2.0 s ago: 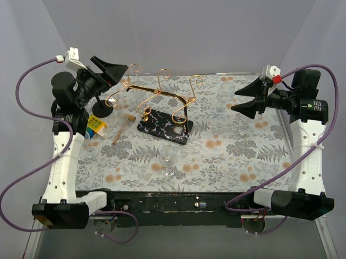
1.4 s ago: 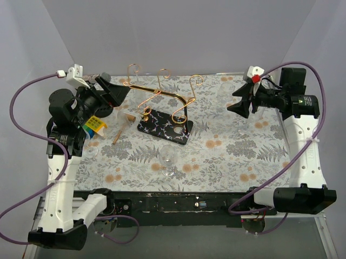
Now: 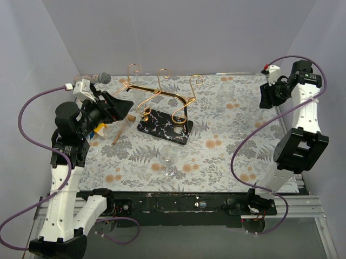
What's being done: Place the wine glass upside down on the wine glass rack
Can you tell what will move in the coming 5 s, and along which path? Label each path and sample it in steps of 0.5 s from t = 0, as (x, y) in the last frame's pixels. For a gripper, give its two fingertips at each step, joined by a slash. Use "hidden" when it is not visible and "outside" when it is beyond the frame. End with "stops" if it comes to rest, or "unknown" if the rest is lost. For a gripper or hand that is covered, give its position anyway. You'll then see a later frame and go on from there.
clear wine glass: (251, 117) (251, 117) (251, 117) (251, 117) (248, 116) (240, 111) (233, 102) (232, 97) (231, 96) (229, 96) (223, 93)
robot's left gripper: (117, 105)/(132, 102) (117, 105)/(132, 102) (117, 106)/(132, 104) (117, 107)/(132, 104) (119, 106)/(134, 105) (135, 102)/(145, 99) (179, 104)/(191, 105) (183, 103)/(198, 102) (194, 105)/(203, 103) (202, 106)/(204, 105) (194, 102)/(195, 101)
robot's right gripper: (259, 107)/(266, 103) (258, 108)/(262, 105) (258, 105)/(262, 103) (260, 105)/(262, 104) (259, 105)/(259, 105) (247, 101)/(247, 101) (245, 90)/(245, 90) (248, 84)/(248, 84) (246, 81)/(246, 81) (244, 81)/(244, 81) (241, 82)/(243, 79)

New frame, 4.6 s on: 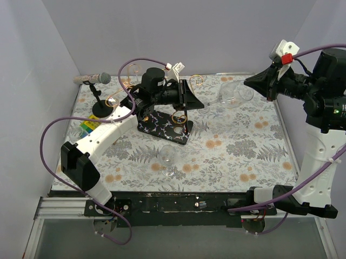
clear wine glass: (229, 97) (222, 92) (207, 83) (190, 71) (172, 58) (179, 58) (176, 63) (172, 70) (175, 79) (176, 88) (174, 89)
robot's left gripper: (202, 106)/(203, 106) (193, 101)/(194, 101) (178, 92)/(179, 91) (158, 76)/(160, 76) (139, 60)/(140, 60) (147, 52)/(149, 52) (150, 49)/(151, 49) (153, 57)/(154, 57) (156, 66)/(157, 67) (159, 76)/(159, 77) (154, 74)/(155, 75)
robot's right gripper: (244, 81)/(244, 81) (240, 83)/(243, 78) (238, 89)/(244, 75) (240, 90)/(245, 75) (238, 90)/(243, 77) (235, 93)/(240, 81) (235, 94)/(240, 83) (234, 96)/(239, 85) stops

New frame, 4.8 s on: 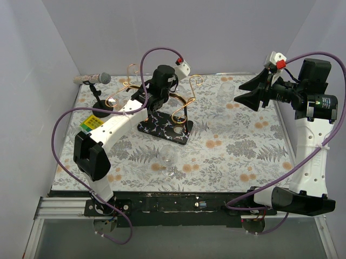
robot's left gripper: (157, 76)/(158, 77) (155, 71)/(155, 72) (160, 69)/(161, 70) (162, 71)/(163, 72) (162, 73)/(164, 75) (164, 75)/(167, 78) (160, 75)/(166, 81) (151, 74)/(168, 85) (133, 88)/(155, 94) (134, 106)/(153, 111) (137, 108)/(156, 112)
robot's right gripper: (234, 98)/(239, 87) (234, 98)/(239, 87) (233, 99)/(238, 89) (233, 100)/(237, 89) (233, 100)/(237, 89) (233, 101)/(237, 90) (233, 101)/(237, 90) (234, 100)/(239, 89) (222, 111)/(226, 99) (211, 138)/(208, 124) (191, 158)/(183, 146)

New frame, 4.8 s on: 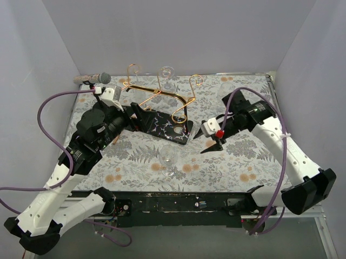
clear wine glass: (168, 159) (168, 159) (168, 159) (169, 158) (176, 153) (180, 149) (180, 146) (180, 145) (181, 144) (183, 141) (173, 137)
robot's left gripper: (137, 108)/(156, 112) (134, 109)/(153, 112) (131, 110)/(150, 113) (130, 111)/(149, 113) (141, 124)/(157, 127) (154, 155)/(164, 152) (163, 170)/(168, 163) (166, 161)/(169, 157) (168, 158)/(168, 157) (163, 155)/(163, 155) (147, 147)/(148, 147)
robot's right gripper: (200, 152)/(193, 139) (180, 161)/(172, 152) (176, 164)/(172, 159) (174, 162)/(174, 162) (184, 157)/(184, 157) (189, 153)/(189, 153) (189, 150)/(189, 150) (189, 150)/(189, 150) (189, 149)/(189, 149) (195, 154)/(187, 140) (206, 141)/(200, 122)

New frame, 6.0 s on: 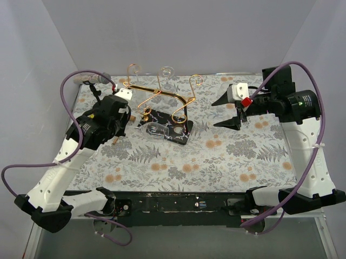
clear wine glass: (151, 130) (159, 134) (164, 131) (168, 125) (163, 123) (157, 124) (157, 127) (159, 129) (157, 126) (151, 125) (149, 124)
robot's left gripper: (118, 125)/(120, 126) (125, 120)/(127, 121) (142, 110)/(143, 111) (152, 99)/(152, 101) (145, 96)/(146, 98) (140, 103)/(140, 104) (135, 107)/(136, 109) (141, 107)/(142, 108) (145, 104)/(148, 109) (146, 103)/(153, 112) (142, 96)/(163, 110)
robot's right gripper: (213, 124)/(211, 106) (213, 123)/(211, 104) (213, 122)/(212, 103) (213, 122)/(212, 104) (214, 123)/(213, 105) (214, 123)/(213, 105) (214, 123)/(213, 105) (214, 123)/(213, 105) (215, 122)/(214, 105) (215, 121)/(215, 103) (224, 104)/(229, 89)

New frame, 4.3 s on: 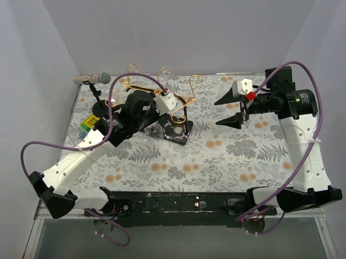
clear wine glass: (224, 97) (224, 97) (224, 97) (224, 97) (224, 97) (226, 98) (228, 100) (228, 107) (224, 111) (222, 119) (220, 126)
robot's left gripper: (146, 105)/(151, 112) (143, 98)/(160, 112) (146, 92)/(167, 105) (147, 102)/(167, 113) (147, 102)/(166, 113) (146, 105)/(165, 116) (146, 106)/(165, 116) (146, 110)/(164, 118) (152, 115)/(168, 121) (158, 125)/(172, 131) (161, 142)/(172, 148)
robot's right gripper: (215, 122)/(214, 104) (220, 112)/(222, 95) (229, 90)/(241, 80) (233, 85)/(242, 82) (232, 88)/(238, 86) (233, 89)/(236, 87) (235, 88)/(235, 88) (236, 94)/(236, 94) (233, 97)/(233, 97) (231, 104)/(231, 104) (229, 111)/(229, 111)

